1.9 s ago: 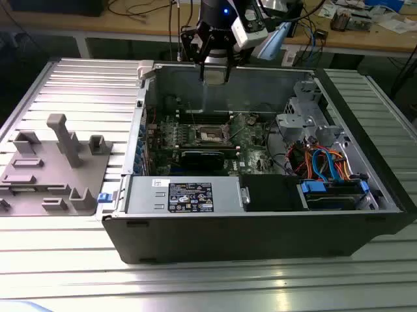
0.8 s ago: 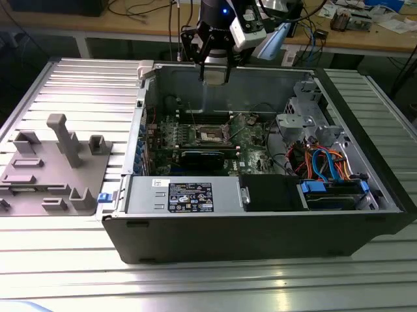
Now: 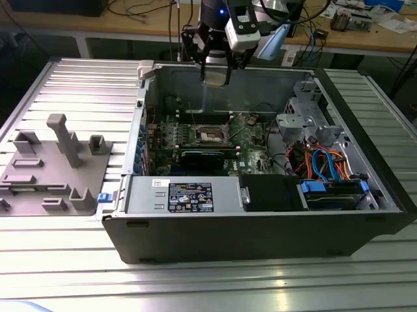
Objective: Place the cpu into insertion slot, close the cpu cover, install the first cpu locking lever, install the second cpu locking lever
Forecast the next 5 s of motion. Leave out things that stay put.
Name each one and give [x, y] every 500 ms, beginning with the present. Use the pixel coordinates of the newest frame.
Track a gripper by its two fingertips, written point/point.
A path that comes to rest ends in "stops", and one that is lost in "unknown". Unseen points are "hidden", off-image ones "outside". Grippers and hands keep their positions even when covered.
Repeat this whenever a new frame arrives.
gripper: [225, 82]/[204, 79] [225, 84]/[205, 79] [226, 84]/[206, 79] [226, 85]/[207, 79] [226, 85]/[207, 79] [226, 85]/[207, 79] [226, 85]/[207, 79] [226, 87]/[208, 79] [226, 88]/[209, 79] stops

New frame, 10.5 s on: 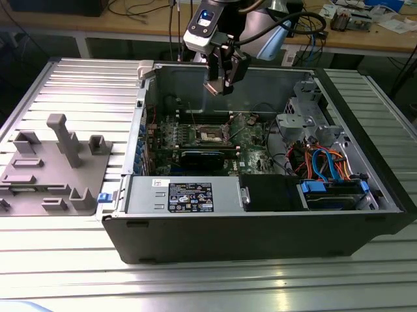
silver square CPU: [217, 86] [217, 86] [217, 86] [217, 87] [217, 87] [217, 87] [217, 87] [217, 89] [217, 90] [217, 92] [217, 94]
gripper: [225, 93]/[214, 82] [225, 93]/[214, 82] [225, 94]/[214, 82] [224, 95]/[215, 83] [224, 95]/[215, 83] [224, 95]/[215, 83] [224, 95]/[215, 83] [224, 96]/[215, 84] [223, 98]/[216, 86] [223, 99]/[216, 87] [222, 101]/[215, 89]

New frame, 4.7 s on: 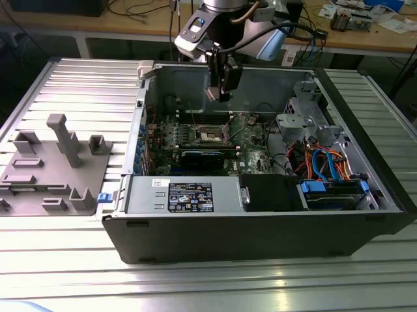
silver square CPU: [217, 93] [217, 95] [216, 97] [216, 100] [216, 101] [216, 101] [217, 102] [217, 104] [217, 106] [217, 108] [217, 111]
gripper: [222, 100]/[215, 88] [221, 102]/[215, 90] [220, 105]/[215, 93] [219, 108]/[215, 95] [218, 108]/[215, 96] [218, 109]/[215, 96] [218, 109]/[215, 96] [218, 110]/[216, 97] [218, 112]/[216, 100] [218, 115]/[216, 103] [218, 118]/[216, 106]

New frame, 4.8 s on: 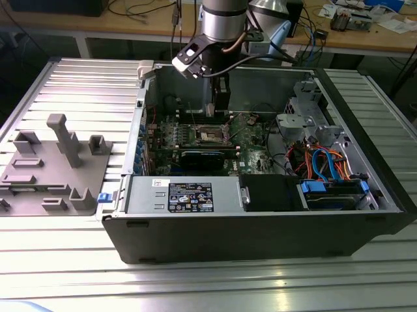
silver square CPU: [217, 110] [217, 112] [218, 114] [216, 118] [215, 122] [214, 124] [214, 126] [213, 128] [212, 129] stops
gripper: [218, 117]/[216, 105] [218, 120]/[216, 108] [219, 121]/[217, 109] [218, 125]/[216, 113] [217, 129]/[215, 117] [216, 132]/[214, 120] [215, 133]/[214, 121] [214, 135]/[212, 123] [213, 137]/[212, 125] stops

